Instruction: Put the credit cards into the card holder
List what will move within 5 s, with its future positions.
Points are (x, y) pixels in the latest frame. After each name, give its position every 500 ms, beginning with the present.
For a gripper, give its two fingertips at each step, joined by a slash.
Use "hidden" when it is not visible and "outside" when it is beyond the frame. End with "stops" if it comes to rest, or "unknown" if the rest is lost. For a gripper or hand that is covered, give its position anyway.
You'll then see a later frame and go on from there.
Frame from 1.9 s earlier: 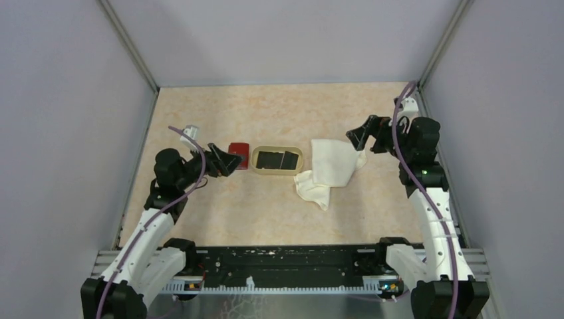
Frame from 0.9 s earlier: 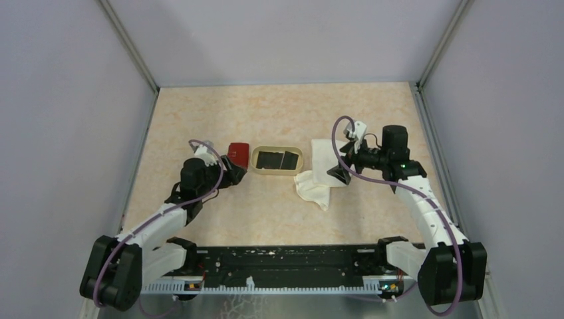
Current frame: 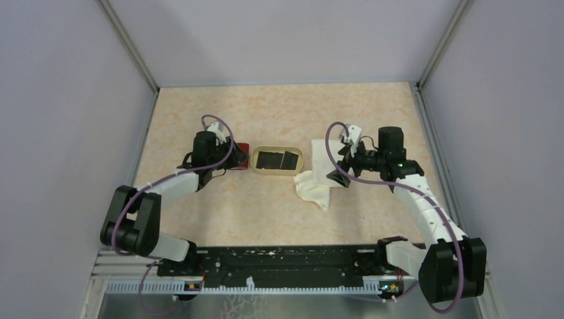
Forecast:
red card holder: (238, 156) (238, 156) (239, 156) (239, 161) (244, 175) (267, 184) (283, 185) (288, 188) (293, 183) (298, 197) (299, 205)
robot's left gripper: (241, 157)/(247, 155) (220, 160)/(235, 156) (227, 163)/(236, 161) (231, 165)/(231, 165) (236, 179)/(236, 179) (256, 184)/(256, 184) (274, 190)/(274, 190) (278, 191)/(278, 191) (273, 188)/(279, 192) (274, 194)/(278, 208) (285, 188)/(290, 204)
robot's right gripper: (327, 175)/(338, 153) (323, 178)/(333, 156) (322, 179)/(331, 157) (320, 180)/(329, 158) (306, 188)/(311, 168) (293, 187)/(298, 174) (291, 187)/(297, 176) (291, 189)/(295, 179) (295, 176)/(295, 176) (305, 192)/(305, 192) (302, 198)/(302, 198)

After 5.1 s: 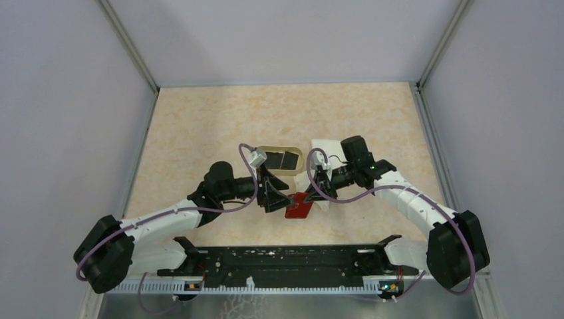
red card holder: (299, 205) (294, 200) (288, 188) (289, 169) hidden hidden hidden (285, 198) (287, 195) (291, 188) (293, 188)
robot's left gripper: (289, 187)/(294, 201) (295, 194)/(295, 194) (273, 183)/(273, 183) (287, 165)/(287, 165) (286, 160)/(287, 158) (273, 170)/(284, 159) (272, 193)/(279, 213) (280, 192)/(283, 207) (288, 196)/(288, 196) (288, 187)/(288, 187) (292, 186)/(292, 186)
robot's right gripper: (302, 198)/(302, 198) (302, 203)/(301, 191) (300, 199)/(300, 174) (291, 190)/(298, 166) (298, 172)/(300, 168) (304, 173)/(304, 172) (296, 194)/(295, 193) (294, 199)/(294, 198) (298, 199)/(297, 184) (301, 193)/(302, 177) (296, 191)/(297, 179)

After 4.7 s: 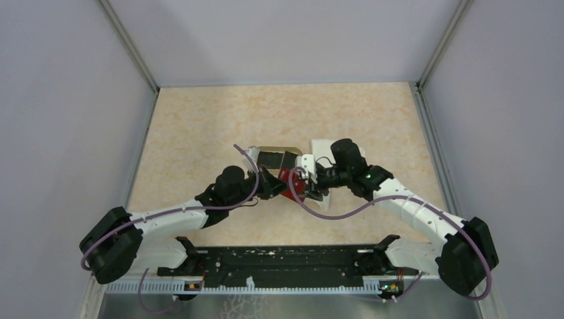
red card holder: (293, 186) (293, 190) (288, 195) (295, 209) (293, 208) (293, 206) (299, 208) (305, 214) (303, 200) (301, 186) (301, 186)
robot's left gripper: (289, 185)/(290, 185) (292, 188)/(292, 188) (284, 193)/(284, 194) (267, 196)/(281, 198) (267, 203)/(277, 218) (277, 199)/(285, 208) (290, 201)/(290, 201) (297, 206)/(297, 206) (270, 191)/(281, 208) (271, 193)/(281, 210) (274, 199)/(284, 215)
robot's right gripper: (298, 194)/(298, 181) (295, 187)/(295, 185) (302, 178)/(302, 178) (299, 191)/(299, 191) (300, 183)/(300, 183) (299, 183)/(299, 183) (302, 198)/(303, 175) (300, 203)/(299, 195) (302, 189)/(302, 188) (305, 174)/(305, 174) (306, 173)/(306, 173)

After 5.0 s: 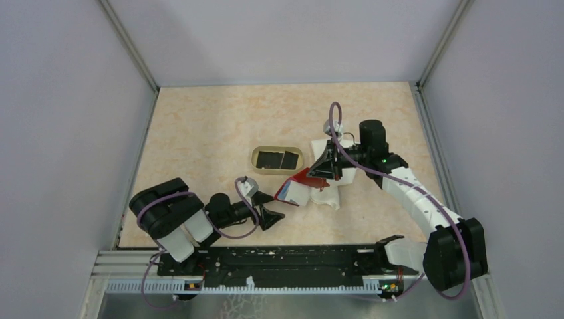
robot's left gripper: (275, 199)/(285, 215) (284, 195)/(290, 209) (288, 193)/(291, 199) (287, 191)/(292, 199) (289, 193)/(294, 203) (291, 195)/(291, 195) (296, 183)/(296, 183) (291, 195)/(291, 195) (297, 192)/(297, 192) stops
robot's right gripper: (306, 173)/(306, 173) (306, 171)/(306, 171) (306, 171)/(306, 171) (307, 171)/(307, 171) (307, 171)/(307, 171) (308, 173)/(310, 164) (316, 170)/(324, 149) (310, 182)/(313, 161) (298, 188)/(303, 171) (299, 185)/(303, 174) (306, 177)/(310, 168)

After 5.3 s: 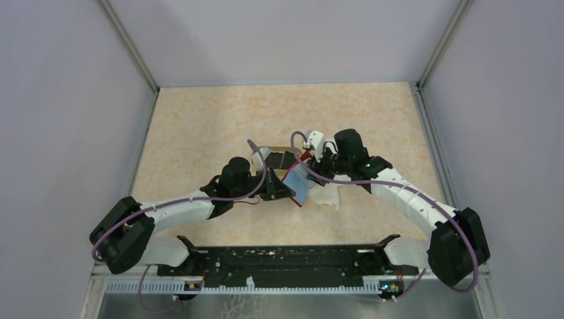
red card holder: (300, 180) (300, 182) (302, 186) (302, 203) (306, 208) stops
robot's left gripper: (295, 194)/(295, 194) (294, 197)/(294, 197) (293, 200)/(293, 200) (289, 216)/(289, 216) (294, 218)/(294, 218) (290, 209)/(297, 208) (285, 199)/(288, 199) (312, 196)/(313, 196) (321, 191)/(322, 191) (299, 176)/(304, 178) (257, 155)/(274, 159)
robot's right gripper: (307, 176)/(312, 167) (308, 174)/(311, 169) (309, 175)/(309, 175) (307, 192)/(308, 192) (315, 189)/(316, 188) (319, 187)/(319, 185) (317, 191)/(320, 188) (317, 186)/(320, 182) (315, 197)/(315, 193) (320, 206)/(318, 199) (309, 177)/(309, 162)

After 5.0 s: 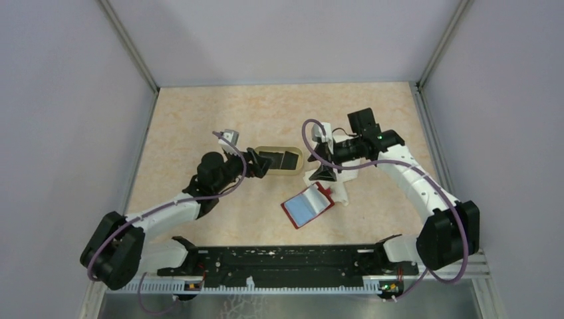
robot's left gripper: (256, 155)/(274, 159) (273, 150)/(288, 149) (273, 157)/(288, 156) (274, 159)/(288, 157) (280, 158)/(291, 156) (285, 161)/(293, 158) (292, 159)/(297, 157) (294, 162)/(299, 159) (294, 163)/(298, 161) (292, 161)/(294, 160) (289, 161)/(290, 160)
robot's right gripper: (309, 177)/(308, 161) (314, 178)/(317, 164) (317, 177)/(321, 163) stops

